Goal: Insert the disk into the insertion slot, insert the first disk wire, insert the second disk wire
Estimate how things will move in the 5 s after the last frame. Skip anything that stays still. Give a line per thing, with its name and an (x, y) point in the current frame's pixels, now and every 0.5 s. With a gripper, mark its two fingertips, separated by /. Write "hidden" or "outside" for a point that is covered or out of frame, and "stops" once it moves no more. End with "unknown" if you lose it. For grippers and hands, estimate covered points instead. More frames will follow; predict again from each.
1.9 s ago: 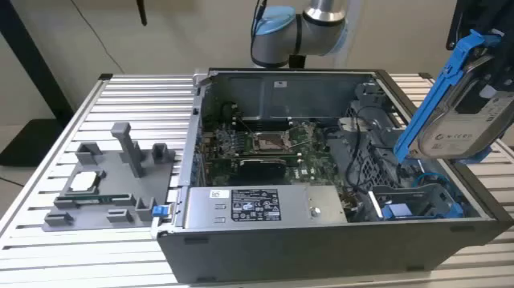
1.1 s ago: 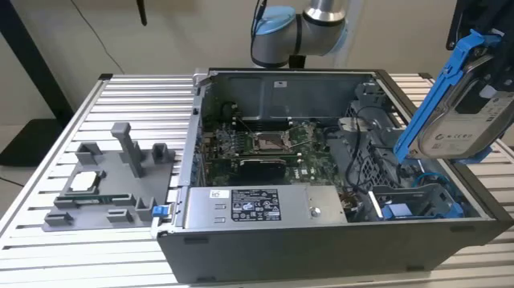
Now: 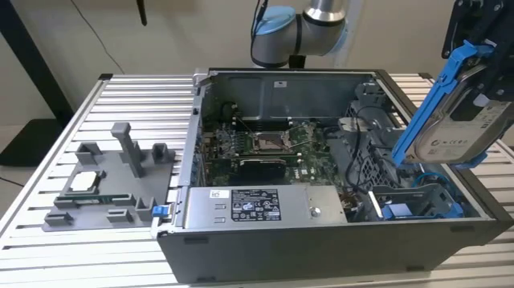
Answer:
hard disk in blue caddy: (465, 110) (463, 114) (461, 117) (460, 119) (458, 121) (455, 124) (453, 128) (450, 131) (448, 134) (446, 138) (443, 142)
gripper: (453, 111)/(453, 111) (450, 115)/(450, 115) (449, 117)/(449, 117) (449, 117)/(449, 117) (447, 120)/(447, 120) (445, 124)/(445, 124) (443, 127)/(443, 127) (442, 130)/(442, 130) (439, 133)/(439, 133) (437, 137)/(437, 137) (435, 140)/(435, 140)

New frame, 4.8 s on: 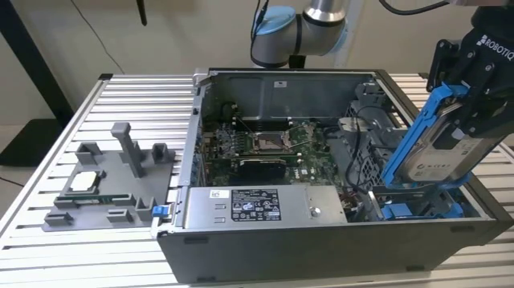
hard disk in blue caddy: (444, 141) (442, 143) (440, 146) (438, 149) (437, 152) (435, 154) (433, 157) (431, 159) (428, 162) (423, 173) (416, 187)
gripper: (436, 139)/(436, 139) (435, 142)/(435, 142) (433, 145)/(433, 145) (432, 149)/(432, 149) (429, 151)/(429, 151) (428, 154)/(428, 154) (425, 157)/(425, 157) (423, 159)/(423, 159) (421, 161)/(421, 161) (419, 162)/(419, 162) (416, 164)/(416, 164)

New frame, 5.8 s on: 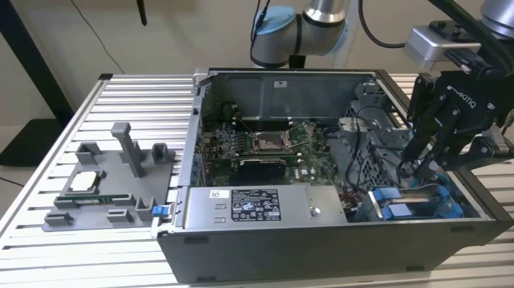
gripper: (405, 136)/(439, 184) (405, 136)/(439, 184) (405, 135)/(439, 183) (404, 132)/(437, 180) (406, 128)/(437, 177) (405, 128)/(436, 176) (405, 127)/(435, 174) (404, 126)/(433, 174) (412, 153)/(412, 153) stops

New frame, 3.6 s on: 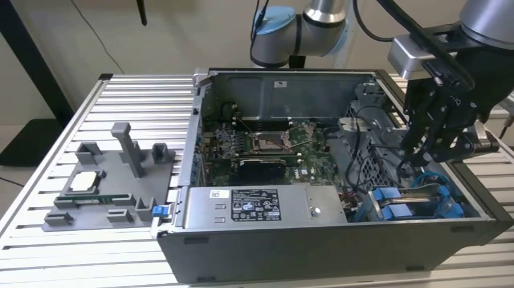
black disk wire: (387, 150) (387, 150) (387, 150) (387, 150) (388, 151) (390, 151) (393, 151) (394, 152) (395, 152) stops
gripper: (403, 126)/(433, 174) (412, 153)/(412, 153) (412, 152)/(412, 152) (412, 153)/(412, 153) (413, 154)/(413, 154) (416, 156)/(416, 156) (421, 158)/(421, 158) (424, 160)/(424, 160) (423, 163)/(423, 163) (423, 165)/(423, 165) (427, 166)/(427, 166)

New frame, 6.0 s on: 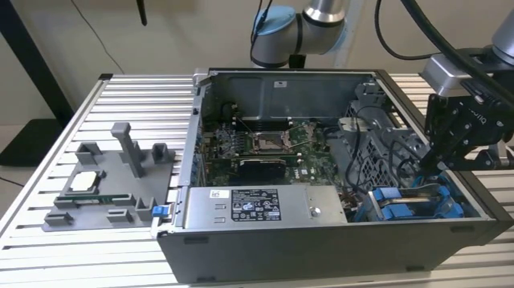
gripper: (428, 168)/(428, 168) (428, 168)/(428, 168) (430, 170)/(430, 170) (430, 173)/(430, 173) (430, 176)/(430, 176) (430, 178)/(430, 178) (430, 179)/(430, 179) stops

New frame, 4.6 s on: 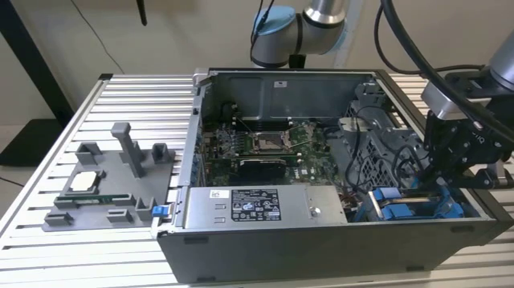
gripper: (428, 182)/(428, 182) (427, 183)/(427, 183) (427, 183)/(427, 183) (427, 184)/(427, 184) (426, 184)/(426, 184) (421, 177)/(432, 194) (415, 160)/(446, 207) (416, 159)/(446, 207) (420, 153)/(452, 201) (424, 147)/(457, 195) (428, 140)/(464, 189)

